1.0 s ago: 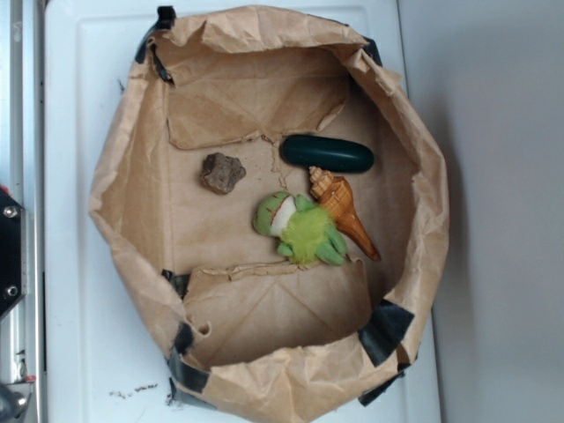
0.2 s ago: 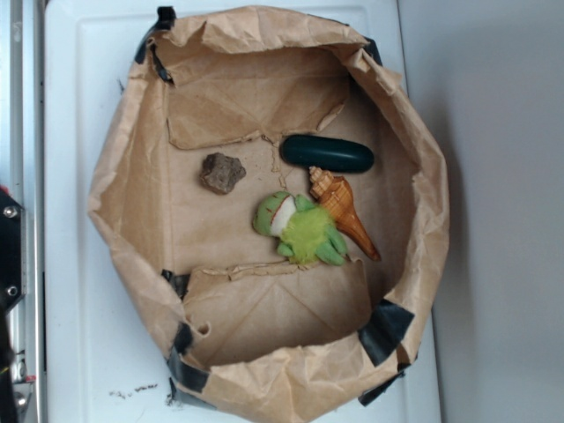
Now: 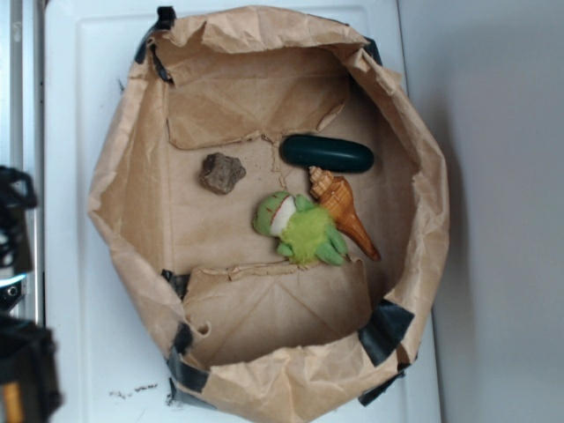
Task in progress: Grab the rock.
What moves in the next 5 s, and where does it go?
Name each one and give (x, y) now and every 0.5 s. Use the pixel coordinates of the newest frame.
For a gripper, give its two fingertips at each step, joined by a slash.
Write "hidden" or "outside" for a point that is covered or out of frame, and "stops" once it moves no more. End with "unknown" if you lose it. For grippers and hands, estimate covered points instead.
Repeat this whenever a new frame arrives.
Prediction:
black robot gripper: outside outside outside (195, 140)/(286, 160) (220, 137)/(308, 159) (218, 160)/(295, 177) (251, 159)/(317, 174) (229, 150)/(294, 164) (196, 174)/(256, 187) (196, 179)/(258, 193) (222, 174)/(285, 188)

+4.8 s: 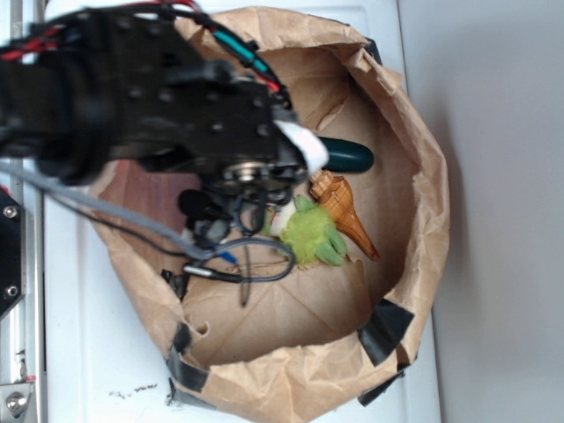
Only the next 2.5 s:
black robot gripper: (213, 174)/(277, 189) (234, 172)/(298, 187) (233, 182)/(296, 197) (222, 186)/(267, 197) (215, 180)/(257, 190) (210, 173)/(254, 183)

